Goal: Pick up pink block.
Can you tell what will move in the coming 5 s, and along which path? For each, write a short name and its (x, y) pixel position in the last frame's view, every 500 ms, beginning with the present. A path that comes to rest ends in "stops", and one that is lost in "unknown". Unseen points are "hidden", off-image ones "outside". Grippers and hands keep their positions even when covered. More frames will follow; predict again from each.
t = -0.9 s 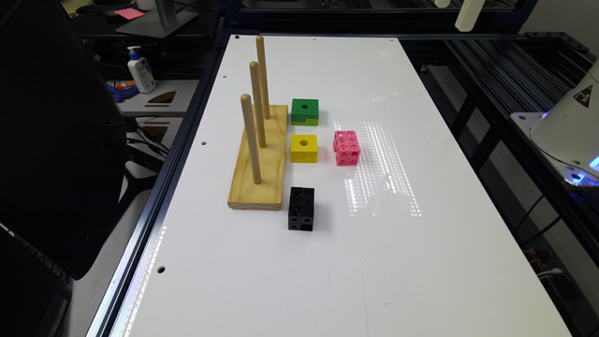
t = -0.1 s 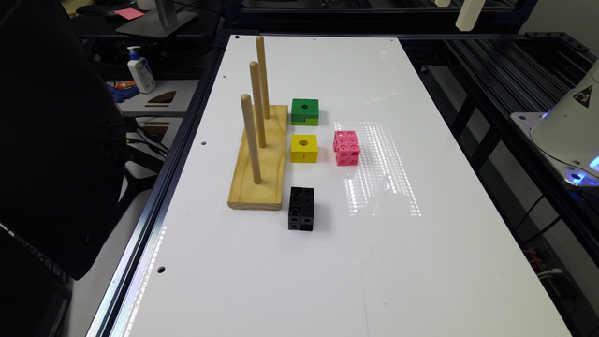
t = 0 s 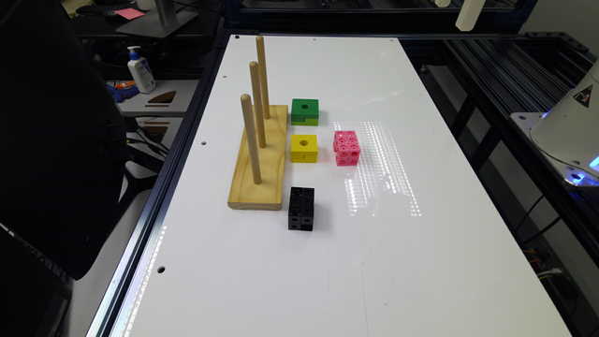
gripper: (451, 11) (448, 11) (437, 17) (433, 15) (417, 26) (405, 42) (397, 61) (390, 60) (380, 63) (371, 89) (368, 97)

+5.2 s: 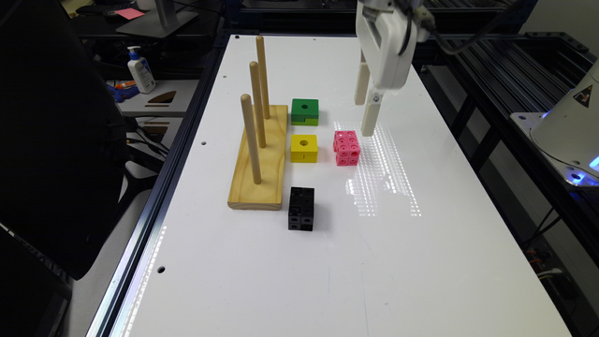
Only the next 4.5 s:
pink block: (346, 148) (346, 148) (346, 148) (346, 148) (346, 148) (346, 149) (346, 150) (347, 143) (349, 126) (354, 108)
gripper: (365, 110) (362, 114) (359, 123) (353, 133) (352, 144) (349, 149) (349, 149) (349, 148) (351, 133) (356, 110)

